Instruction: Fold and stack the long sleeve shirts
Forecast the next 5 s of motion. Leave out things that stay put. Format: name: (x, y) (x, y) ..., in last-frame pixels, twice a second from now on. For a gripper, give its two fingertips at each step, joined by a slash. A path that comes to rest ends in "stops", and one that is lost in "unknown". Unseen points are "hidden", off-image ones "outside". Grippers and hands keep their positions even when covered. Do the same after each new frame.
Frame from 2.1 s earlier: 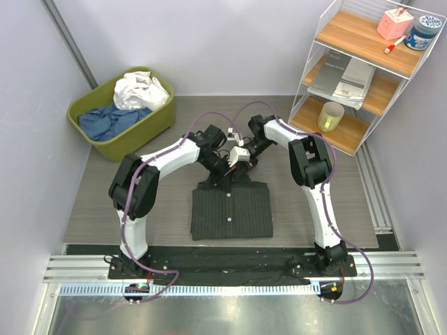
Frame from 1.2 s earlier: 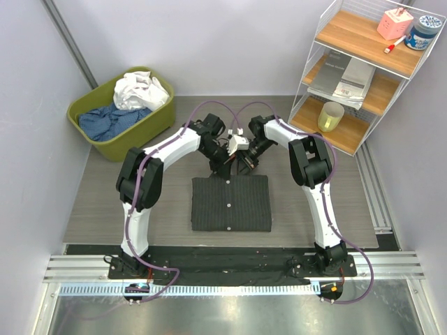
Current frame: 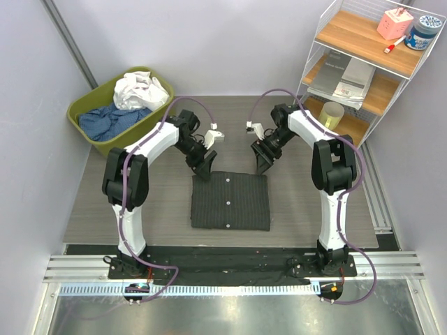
dark pinstriped button-up shirt: (230, 201) (230, 201) (229, 196) (227, 189) (226, 186) (226, 186) (226, 187) (227, 187) (227, 187) (231, 185) (235, 184)
robot's left gripper: (205, 173)/(210, 180) (200, 177)/(202, 181) (199, 171)/(199, 171) (198, 169)/(198, 169) (177, 141)/(192, 153) (202, 193)/(214, 197) (208, 204)/(219, 197) (200, 198)/(208, 192) (211, 168)/(219, 160) (208, 198)/(217, 190) (189, 186)/(197, 180)
robot's right gripper: (258, 174)/(264, 168) (260, 179)/(262, 176) (261, 171)/(261, 171) (257, 167)/(258, 167) (264, 149)/(277, 141) (234, 188)/(243, 188) (226, 202)/(235, 205) (243, 188)/(250, 192) (237, 169)/(245, 174) (217, 164)/(225, 158) (230, 170)/(235, 162)

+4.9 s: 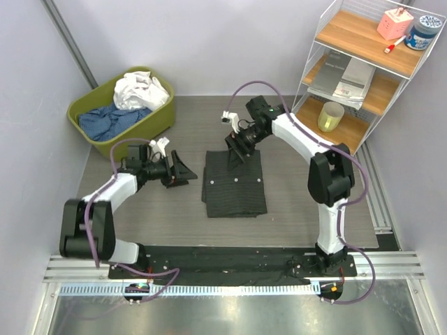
dark pinstriped button-up shirt: (235, 184) (234, 183) (234, 183) (226, 175) (192, 142) (210, 174) (214, 183) (214, 185) (212, 180) (211, 179) (220, 186)
robot's left gripper: (188, 182)/(196, 176) (199, 190)/(204, 185) (208, 186)/(212, 181) (210, 178)/(210, 178) (183, 117)/(184, 117) (216, 188)/(216, 188) (235, 175)/(246, 184) (194, 194)/(198, 198) (230, 228)/(232, 233) (198, 165)/(203, 170) (227, 206)/(235, 212)
robot's right gripper: (227, 169)/(233, 161) (247, 180)/(252, 176) (248, 181)/(253, 178) (246, 180)/(253, 176) (265, 166)/(274, 169) (267, 179)/(275, 184) (269, 181)/(278, 187) (252, 180)/(258, 184) (239, 159)/(239, 159) (254, 159)/(260, 158) (272, 191)/(277, 193)

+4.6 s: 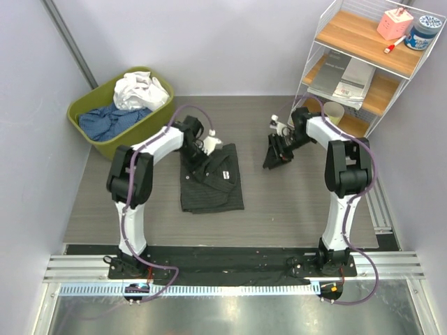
dark pinstriped button-up shirt: (211, 179) (224, 189) (237, 199) (247, 207) (247, 207) (237, 205) stops
robot's left gripper: (198, 177)/(202, 181) (235, 201)/(243, 206) (194, 190)/(200, 188) (196, 185)/(201, 183) (203, 175)/(209, 174) (188, 177)/(191, 176) (198, 190)/(204, 190) (200, 197)/(206, 198) (197, 195)/(205, 197) (202, 199)/(203, 199) (206, 192)/(206, 192)
robot's right gripper: (263, 168)/(268, 169) (276, 188)/(280, 189) (268, 180)/(272, 181) (261, 156)/(266, 155) (284, 196)/(292, 194) (260, 178)/(260, 178) (268, 168)/(275, 168) (259, 180)/(266, 179) (258, 183)/(265, 182) (260, 183)/(260, 183) (268, 178)/(268, 178)

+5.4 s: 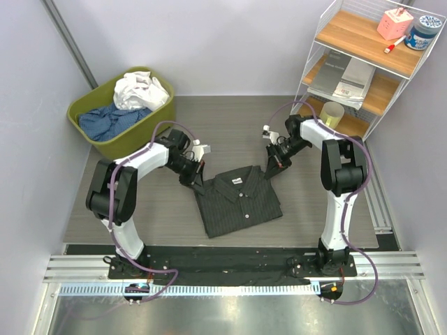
dark pinstriped button-up shirt: (238, 201) (235, 198) (232, 194) (230, 193) (230, 192) (229, 191) (229, 189) (229, 188) (229, 188) (229, 188) (244, 186)
robot's left gripper: (204, 193)/(204, 193) (201, 190)/(201, 190) (194, 187)/(195, 187) (203, 154)/(210, 157) (234, 164)/(240, 169) (242, 166)/(248, 169) (244, 167)/(244, 167) (244, 162)/(245, 162) (233, 158)/(240, 160) (202, 185)/(210, 188) (197, 188)/(209, 191)
robot's right gripper: (267, 178)/(267, 178) (263, 173)/(263, 173) (255, 174)/(259, 175) (266, 181)/(271, 182) (271, 185)/(274, 187) (268, 190)/(271, 192) (268, 192)/(268, 192) (269, 199)/(269, 199) (270, 195)/(273, 196) (251, 182)/(257, 181) (253, 191)/(264, 187)

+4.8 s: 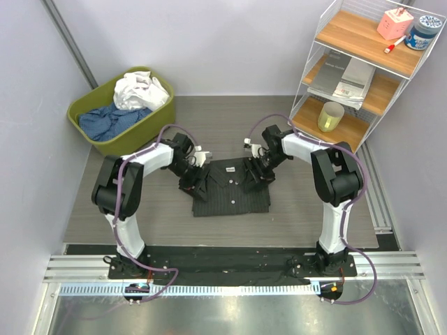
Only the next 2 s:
dark pinstriped button-up shirt: (231, 187) (257, 184) (258, 184) (306, 181) (332, 191)
robot's left gripper: (197, 197)/(207, 200) (189, 171)/(205, 177) (175, 169)/(193, 175) (172, 168)/(190, 174) (173, 165)/(191, 171)
robot's right gripper: (247, 192)/(256, 190) (266, 187)/(283, 179) (248, 195)/(265, 182) (302, 188)/(323, 183) (333, 206)/(352, 197)

